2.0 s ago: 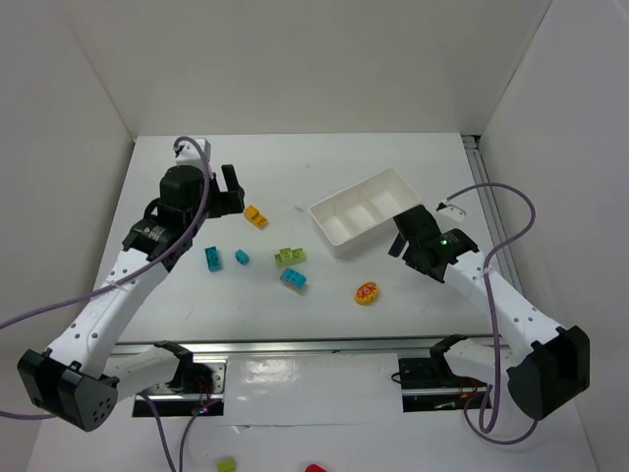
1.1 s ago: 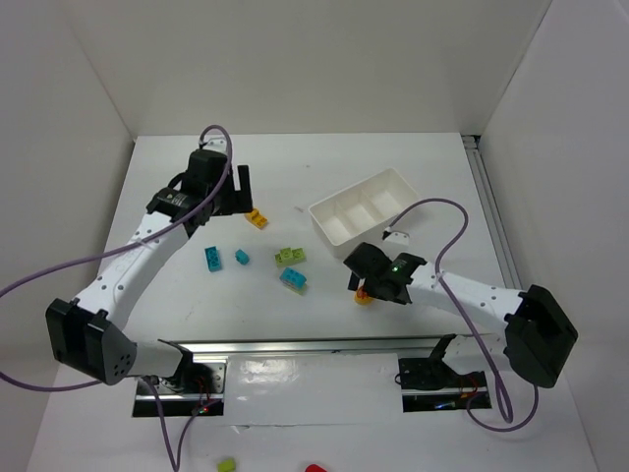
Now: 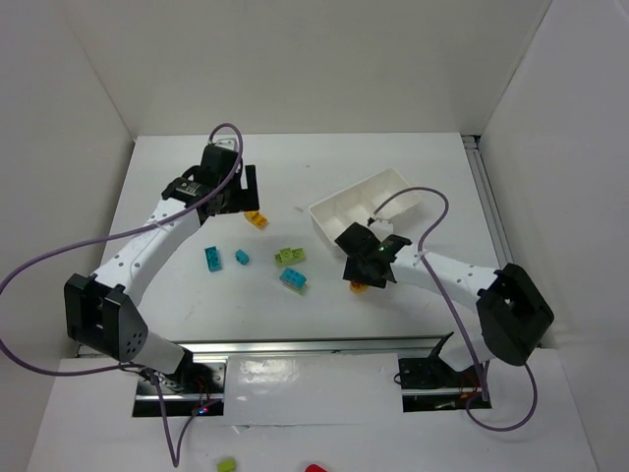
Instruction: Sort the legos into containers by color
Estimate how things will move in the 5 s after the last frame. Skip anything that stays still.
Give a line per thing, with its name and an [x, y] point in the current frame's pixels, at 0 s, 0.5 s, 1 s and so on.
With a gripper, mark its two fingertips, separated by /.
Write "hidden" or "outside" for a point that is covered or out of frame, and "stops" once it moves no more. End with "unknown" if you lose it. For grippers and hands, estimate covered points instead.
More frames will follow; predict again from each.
rounded yellow lego with red pattern: [360, 283] [358, 210] [343, 216] [333, 229] stops
small yellow lego: [251, 212] [251, 212] [251, 212] [251, 212] [251, 212] [253, 212] [261, 209] [283, 194] [288, 183] stops
yellow lego with black stripes: [258, 219] [258, 219] [258, 219] [258, 219] [258, 219] [259, 220] [266, 218] [291, 199] [295, 191] stops
robot's left gripper: [221, 205]/[253, 202] [219, 210]/[251, 206] [224, 213]/[253, 207] [237, 214]/[263, 207] [243, 216]/[263, 205] [247, 213]/[255, 209] [257, 213]/[266, 209] [281, 183]/[285, 181] [287, 181]/[288, 179] stops
robot's right gripper: [352, 276]/[371, 280] [352, 200]/[372, 205] [335, 207]/[356, 209] [338, 189]/[363, 192] [348, 200]/[379, 204] [349, 202]/[379, 205] [346, 203]/[377, 207] [317, 201]/[339, 201] [301, 201]/[313, 200] [296, 193]/[299, 194] [295, 193]/[296, 194]

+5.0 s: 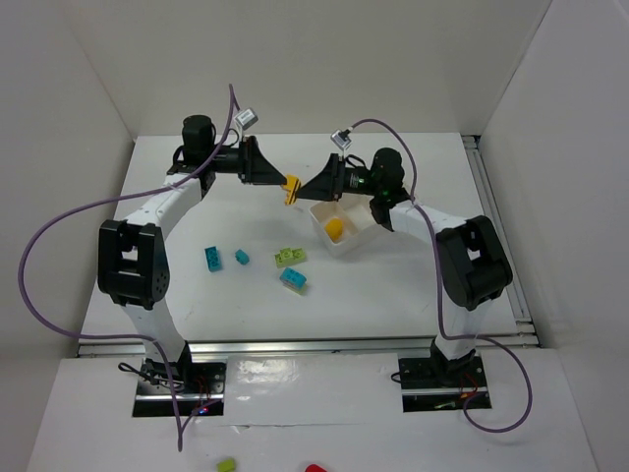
small yellow lego: [288, 183] [288, 184] [288, 181] [289, 180] [289, 178] [304, 191] [322, 202] [341, 228] [338, 234] stops
yellow lego with black stripes: [293, 193] [292, 193] [292, 192] [295, 194] [321, 199] [339, 225] [342, 235] stops
robot's left gripper: [287, 182]/[286, 181] [286, 183]/[286, 181] [287, 184]/[288, 182] [287, 184]/[288, 183] [289, 178]/[292, 177] [303, 197]/[307, 196] [320, 201]/[324, 201] [317, 201]/[338, 202] [214, 216]/[242, 209] [197, 256]/[219, 247] [209, 253]/[218, 249]
robot's right gripper: [295, 193]/[296, 194] [291, 198]/[292, 199] [290, 196]/[291, 197] [292, 198]/[293, 199] [326, 198]/[334, 199] [339, 223]/[350, 223] [354, 208]/[378, 209] [387, 201]/[414, 208] [381, 206]/[408, 212] [373, 210]/[401, 215] [371, 204]/[399, 209]

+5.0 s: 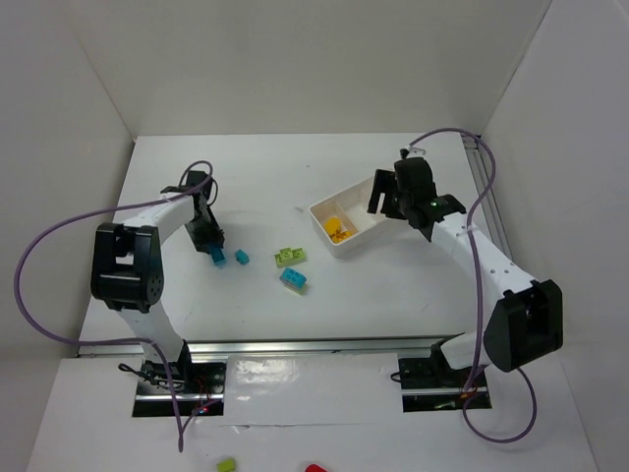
long teal lego: [216, 255] [207, 210] [185, 201] [207, 188] [293, 171] [332, 188] [357, 204] hidden hidden [367, 221] hidden
small teal lego: [242, 257] [242, 257] [242, 257] hidden hidden [362, 213] [363, 212] stops
flat lime green lego: [289, 260] [289, 260] [289, 260] [289, 260] [289, 260] [289, 260] [289, 260] [289, 260] [289, 260] [287, 258] [287, 247]
light green square lego: [285, 255] [285, 255] [285, 255] [285, 255] [285, 255] [285, 255] [285, 255] [285, 255] hidden hidden [284, 236]
small lime green lego: [298, 255] [298, 255] [298, 255] [298, 255] [298, 255] [298, 255] [298, 255] [298, 255] [298, 255] [296, 253] [296, 234]
robot's left gripper: [210, 251]/[219, 247] [191, 204]/[200, 199] [173, 199]/[181, 193] [196, 180]/[204, 174] [295, 165]/[304, 163] [329, 183]/[338, 181] [351, 193]/[371, 188] [296, 175]/[315, 173] [207, 210]/[226, 200] [201, 208]/[220, 198] [230, 212]/[252, 206]
robot's right gripper: [369, 204]/[397, 208] [259, 250]/[281, 233] [237, 263]/[251, 250] [276, 227]/[283, 223] [364, 185]/[372, 185] [353, 196]/[380, 198] [415, 179]/[444, 191] [342, 216]/[371, 215] [278, 256]/[304, 245] [282, 255]/[292, 251] [294, 218]/[304, 218]

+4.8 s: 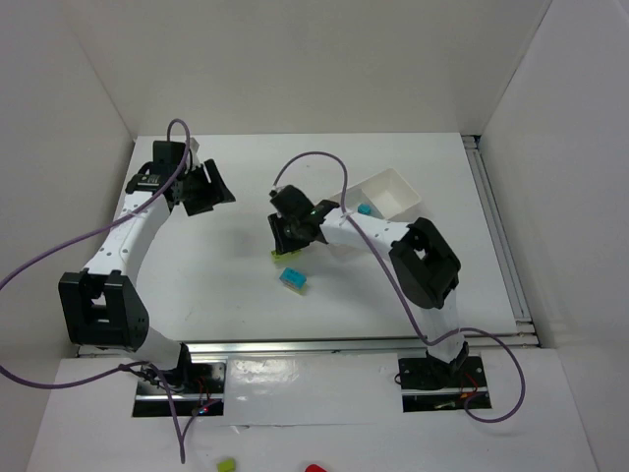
white three-compartment tray: [365, 210] [368, 208] [369, 207] [369, 207] [369, 207] [369, 207] [369, 207] [369, 207] [342, 215] [336, 217] [336, 217]
rounded yellow lego with red pattern: hidden [334, 219] [334, 219] [334, 219] [334, 219] [334, 219] [334, 219] [334, 219] [307, 218] [301, 217] [301, 217]
small yellow lego: hidden [338, 231] [338, 231] [338, 231] [338, 231] [338, 231] [338, 231] [338, 231] [306, 229] [299, 228] [299, 228]
yellow lego with black stripes: hidden [342, 233] [342, 233] [342, 233] [342, 233] [342, 233] [342, 233] [342, 233] [312, 230] [305, 229] [305, 229]
long teal lego: hidden [370, 219] [370, 219] [370, 219] [370, 219] [370, 219] [370, 219] [370, 219] [340, 224] [333, 225] [333, 225]
small teal lego: [364, 209] [367, 208] [367, 207] [367, 207] [367, 207] [367, 207] [367, 207] [367, 207] [344, 215] [339, 217] [339, 217]
flat lime green lego: [284, 257] [291, 233] [257, 241] [232, 248] [232, 248] [232, 248] [232, 248] [232, 248] [232, 248] hidden [232, 248]
light green square lego: [279, 254] [292, 210] [291, 213] [290, 219] [288, 218] [294, 205] [308, 197] [298, 195] [336, 195] [363, 214] [369, 215]
small lime green lego: [293, 252] [302, 207] [300, 210] [300, 213] [325, 191] hidden [394, 208] [394, 208] [372, 224] [364, 228] [364, 228]
robot's left gripper: [213, 208]/[233, 199] [269, 214]/[289, 220] [270, 209]/[290, 217] [289, 213]/[294, 215] [284, 210]/[290, 213] [296, 200]/[303, 201] [306, 191]/[313, 192] [296, 190]/[304, 190] [332, 186]/[340, 186] [359, 199]/[384, 201] [258, 190]/[285, 185]
robot's right gripper: [280, 250]/[290, 247] [297, 204]/[305, 206] [292, 207]/[299, 209] [293, 210]/[299, 212] [331, 182]/[338, 186] [390, 174]/[400, 178] [396, 174]/[423, 185] [395, 192]/[415, 207] [371, 200]/[393, 215] [418, 188]/[442, 208] [417, 194]/[442, 213]

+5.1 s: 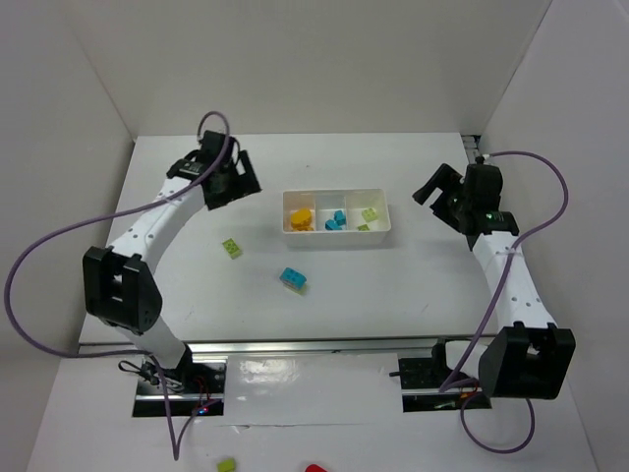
flat lime green lego: [232, 248] [232, 248] [234, 245] [331, 187] [350, 211] [356, 215] stops
rounded teal lego with picture: [293, 278] [293, 278] [293, 278] [293, 278] [293, 278] [293, 278] [293, 278] [294, 276] [291, 264] [310, 211] [310, 206]
pale green curved lego: [295, 287] [295, 287] [295, 287] [295, 287] [295, 287] [295, 287] [295, 287] [296, 285] [293, 273] [300, 222] [300, 217]
robot's left gripper: [229, 203]/[258, 191] [221, 251]/[242, 238] [228, 247]/[236, 243] [327, 176]/[336, 175] [347, 199]/[367, 200] [322, 187]/[350, 188] [187, 193]/[214, 179] [193, 200]/[219, 187] [199, 200]/[225, 189] [262, 195]/[272, 198] [299, 213]/[302, 221]
robot's right gripper: [415, 195]/[440, 214] [407, 199]/[432, 217] [406, 200]/[431, 217] [409, 198]/[435, 215] [419, 194]/[447, 212] [377, 208]/[407, 216] [282, 292]/[306, 269] [288, 280]/[306, 263] [288, 272]/[296, 264] [311, 201]/[318, 198] [306, 207]/[309, 204]

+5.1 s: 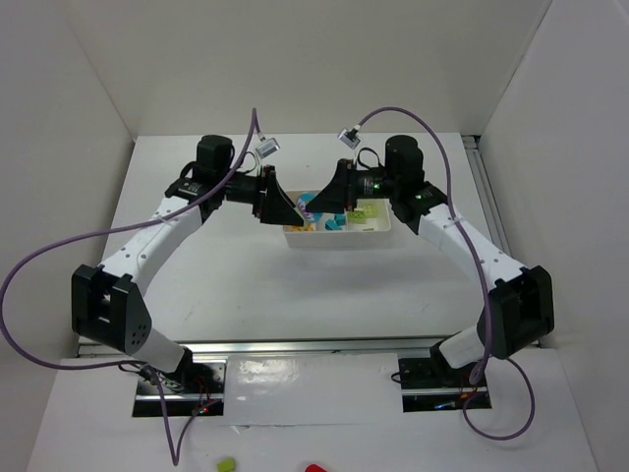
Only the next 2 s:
rounded teal lego with picture: [310, 206] [329, 189] [341, 187] [323, 215] [323, 216]
pale green curved lego: [300, 217] [294, 220] [276, 212] [282, 201] [353, 204]
robot's left gripper: [301, 214]/[304, 222] [302, 213]/[303, 216] [277, 205]/[280, 206] [285, 194]/[290, 194] [349, 198]/[356, 199]
robot's right gripper: [305, 207]/[308, 204] [316, 197]/[320, 195] [333, 187]/[343, 189] [327, 192]/[356, 195] [417, 188]/[446, 204]

